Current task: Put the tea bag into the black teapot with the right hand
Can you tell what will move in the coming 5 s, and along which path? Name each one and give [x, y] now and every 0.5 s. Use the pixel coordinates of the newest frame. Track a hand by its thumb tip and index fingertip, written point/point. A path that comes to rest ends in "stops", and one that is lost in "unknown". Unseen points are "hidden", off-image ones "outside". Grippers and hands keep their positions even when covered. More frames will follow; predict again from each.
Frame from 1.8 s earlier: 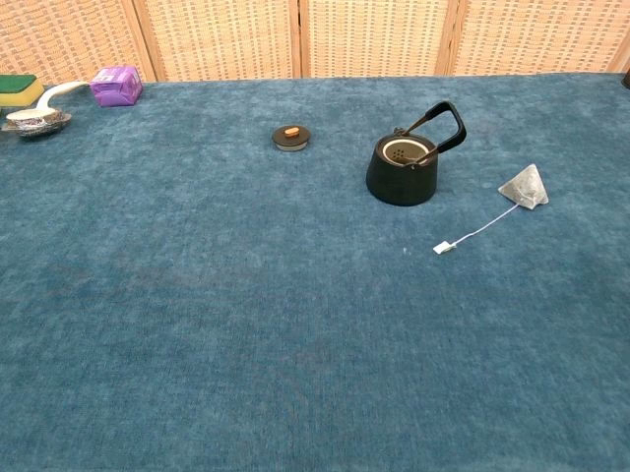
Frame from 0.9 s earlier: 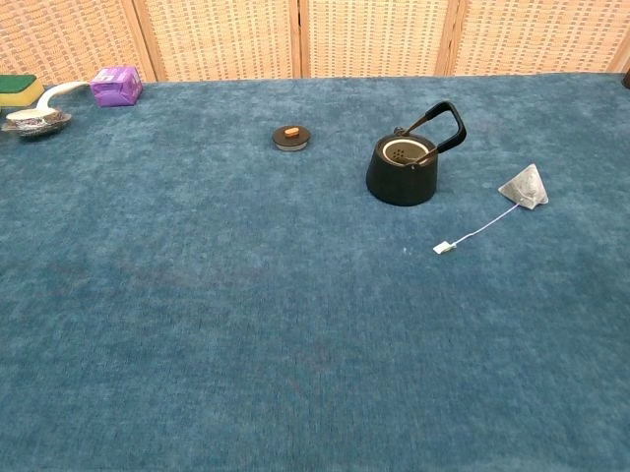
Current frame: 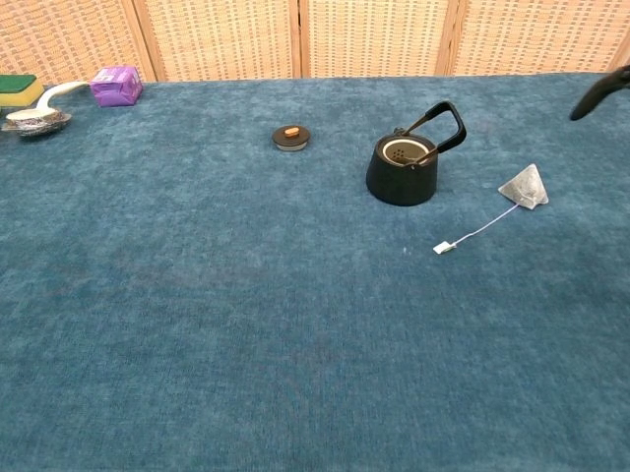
right robot hand: [628, 155]/[573, 118] [526, 191]/[484, 152] [477, 205]/[457, 188] [469, 223]/[451, 208] [460, 243]/[452, 232] [454, 246]/[448, 233] [449, 249]/[445, 239] [445, 249]/[444, 242] [443, 249]/[443, 242] stops

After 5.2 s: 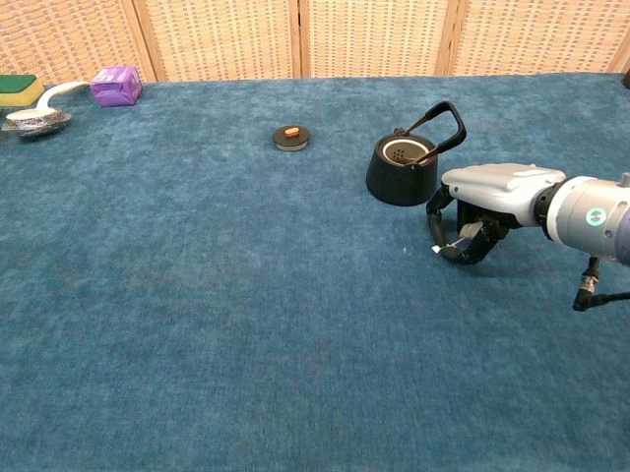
pyramid tea bag: hidden hidden hidden [515, 184] [463, 187] [458, 157] [384, 128] [412, 156] [394, 163] [392, 156] [393, 145]
right robot hand: [439, 250]/[441, 246] [438, 244]/[441, 240] [456, 213]/[460, 209] [492, 127]/[495, 122] [491, 66]/[495, 61] [469, 9]/[473, 6] [428, 2]/[431, 1] [415, 11]/[418, 6] [404, 13]/[408, 8] [406, 3]/[410, 2] [416, 0]/[419, 0]

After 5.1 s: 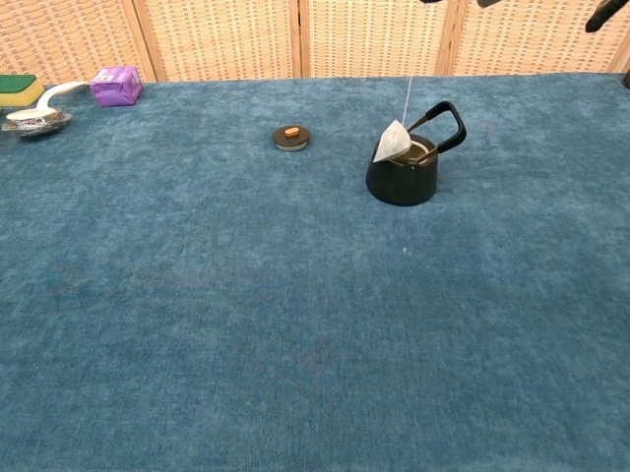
pyramid tea bag: [393, 143] [403, 144] [405, 150] [405, 150] [405, 150] [405, 151] [404, 153] [403, 155] stops
right robot hand: [418, 0]/[421, 0] [418, 17]/[421, 15] [409, 76]/[408, 71] [402, 133]/[384, 107] [411, 138]/[371, 102] [423, 139]/[382, 134] [429, 156]/[393, 153] [434, 163]/[402, 158] [438, 162]/[403, 156] [441, 125]/[401, 116] [497, 86]/[448, 56]

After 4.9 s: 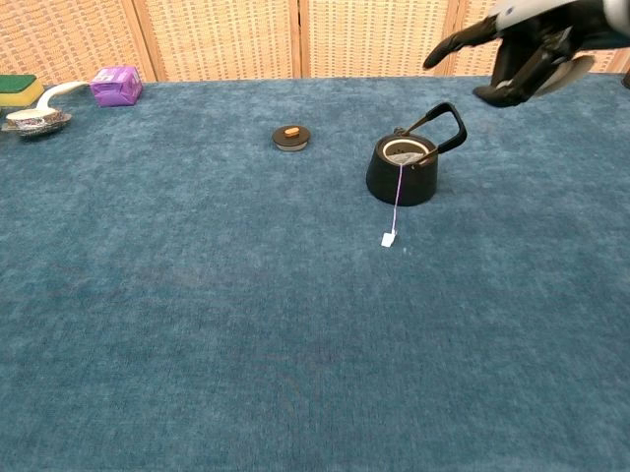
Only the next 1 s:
right robot hand: [474, 90]/[425, 67] [586, 70]/[539, 12] outside

